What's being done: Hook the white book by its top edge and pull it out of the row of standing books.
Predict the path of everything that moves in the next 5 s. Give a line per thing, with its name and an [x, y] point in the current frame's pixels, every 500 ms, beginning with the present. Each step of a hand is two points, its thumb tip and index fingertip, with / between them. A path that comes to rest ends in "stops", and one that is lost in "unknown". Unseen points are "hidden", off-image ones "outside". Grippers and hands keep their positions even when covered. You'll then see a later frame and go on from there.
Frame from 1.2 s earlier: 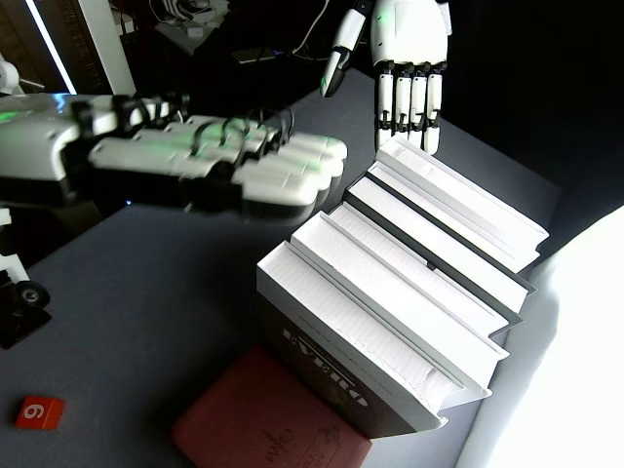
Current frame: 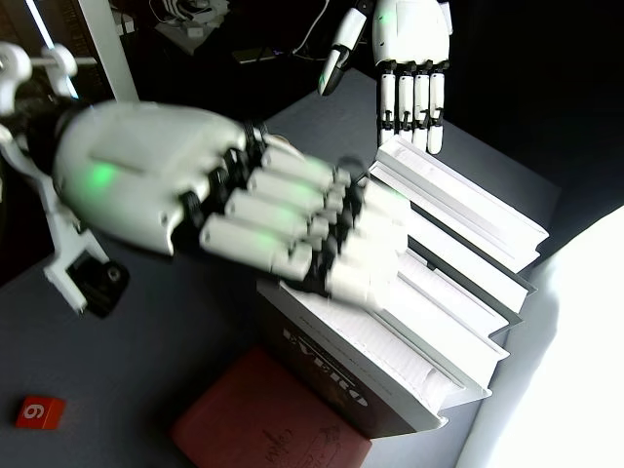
white hardcover book: [365, 326] [364, 325] [363, 324] [362, 323] [361, 322] [361, 322] [359, 320] [346, 303] [329, 279] [310, 266] [299, 260]
left white robot hand: [297, 161]/[408, 205] [271, 168]/[385, 210] [245, 175]/[362, 215] [222, 178]/[342, 217] [216, 169]/[336, 208] [221, 172]/[341, 211] [215, 185]/[336, 228] [184, 168]/[301, 207] [150, 149]/[260, 180] [130, 141]/[234, 168] [121, 136]/[222, 162]

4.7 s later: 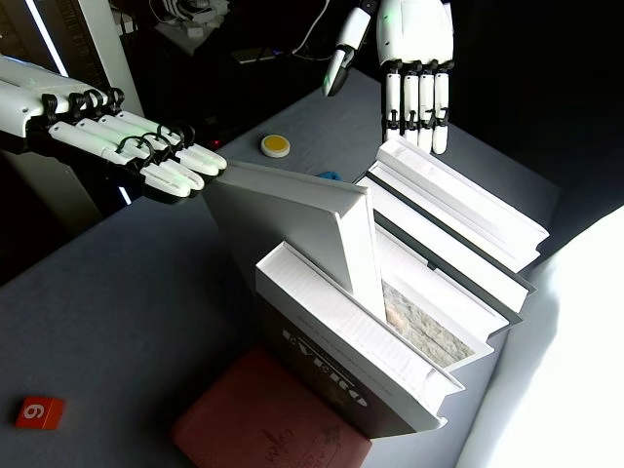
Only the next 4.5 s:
white hardcover book: [303, 262] [295, 258] [283, 256] [273, 258] [269, 268] [270, 276] [276, 291] stops
left white robot hand: [125, 138]/[226, 165] [119, 135]/[218, 161] [118, 148]/[206, 176] [118, 164]/[197, 194] [122, 186]/[194, 220] [123, 189]/[192, 225] [115, 163]/[189, 194] [120, 129]/[211, 154] [136, 103]/[240, 130] [156, 96]/[273, 124]
right white robot hand: [328, 96]/[393, 151] [328, 97]/[392, 152] [321, 93]/[384, 153] [320, 89]/[382, 151] [327, 87]/[391, 147] [328, 87]/[392, 146] [328, 87]/[392, 146] [327, 87]/[389, 147] [324, 86]/[382, 148] [324, 87]/[379, 149]

